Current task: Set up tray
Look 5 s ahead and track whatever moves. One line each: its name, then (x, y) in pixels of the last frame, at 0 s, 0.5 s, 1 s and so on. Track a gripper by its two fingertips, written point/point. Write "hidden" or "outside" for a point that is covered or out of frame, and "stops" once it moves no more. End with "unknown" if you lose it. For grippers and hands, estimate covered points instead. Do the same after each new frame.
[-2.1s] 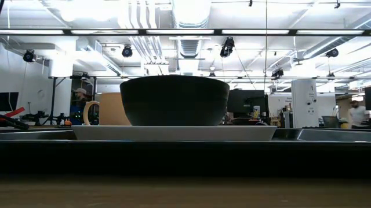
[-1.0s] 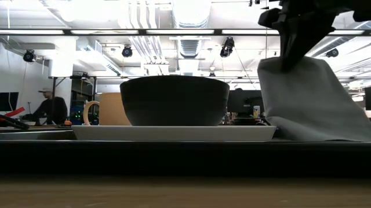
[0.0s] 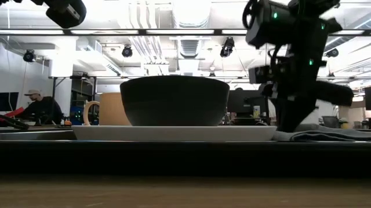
gray cloth napkin: (316, 133) (301, 130) (310, 133) (310, 133) (313, 135) stops
robot's right gripper: (282, 138)/(281, 138) (260, 126)/(260, 126) (269, 133)/(268, 133) (263, 128)/(260, 126) (255, 104)/(254, 101) (318, 86)/(299, 85) (361, 98)/(333, 98) outside/(348, 121) outside outside/(365, 146) outside/(366, 144)

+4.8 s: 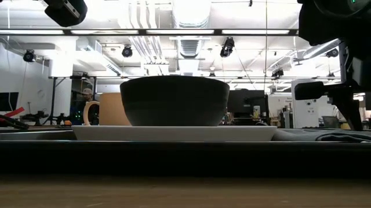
gray cloth napkin: (313, 135) (313, 135) (313, 135) (313, 135) (313, 135) (313, 135) (313, 135) (309, 135) (303, 134) (297, 134) (294, 133)
white plate: (174, 133) (174, 133) (174, 133) (174, 133) (174, 133) (174, 133) (174, 133) (169, 133) (160, 133) (150, 132) (147, 132)
dark bowl: (175, 100) (175, 100) (175, 100) (175, 100) (175, 100) (175, 100) (175, 100) (170, 101) (163, 101) (155, 102) (152, 103)
peach mug: (113, 113) (113, 113) (113, 113) (113, 113) (113, 113) (113, 113) (113, 113) (109, 113) (103, 113) (96, 113) (93, 113)
fork with translucent handle: hidden hidden hidden hidden hidden hidden hidden hidden hidden (303, 36) (293, 49)
robot's right gripper: outside/(367, 145) outside/(361, 138) outside/(359, 140) outside/(364, 145) outside outside outside outside (351, 120)/(350, 120) (293, 58)/(292, 58) (278, 37)/(278, 38)

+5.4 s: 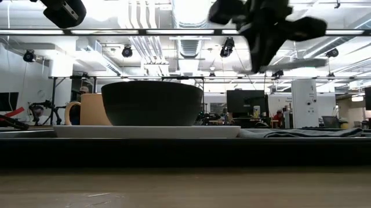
dark bowl: (152, 103) (152, 103) (152, 103) (152, 103) (150, 102) (143, 103) (139, 103) stops
fork with translucent handle: (281, 66) (272, 84) (263, 102) (259, 120) (259, 134) stops
robot's right gripper: (258, 73)/(258, 73) (229, 95)/(230, 95) (244, 105)/(244, 105) (248, 118)/(248, 118) (242, 139)/(245, 139) (235, 112)/(244, 112) (289, 78)/(298, 75) (335, 86)/(354, 80) outside outside outside

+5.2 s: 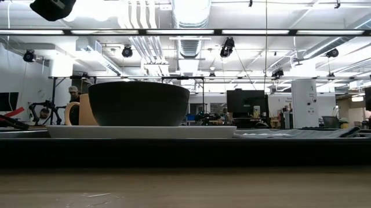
robot's right gripper: outside outside outside outside outside outside outside (320, 85)/(321, 85) outside outside outside

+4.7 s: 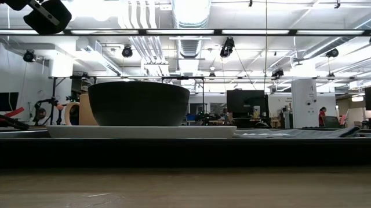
table knife: hidden hidden hidden hidden hidden hidden (294, 91) (272, 126) (276, 133) (280, 136) (281, 136)
robot's right gripper: outside outside outside outside outside (356, 31)/(358, 32) (283, 94)/(284, 94) (275, 135)/(276, 135) (267, 136)/(272, 137) (260, 130)/(273, 132) (337, 101)/(353, 101)

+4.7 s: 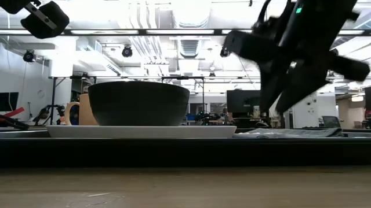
robot's right gripper: (264, 112)/(276, 114) outside outside outside outside outside outside outside outside (287, 93)/(288, 93) (259, 114)/(261, 114)

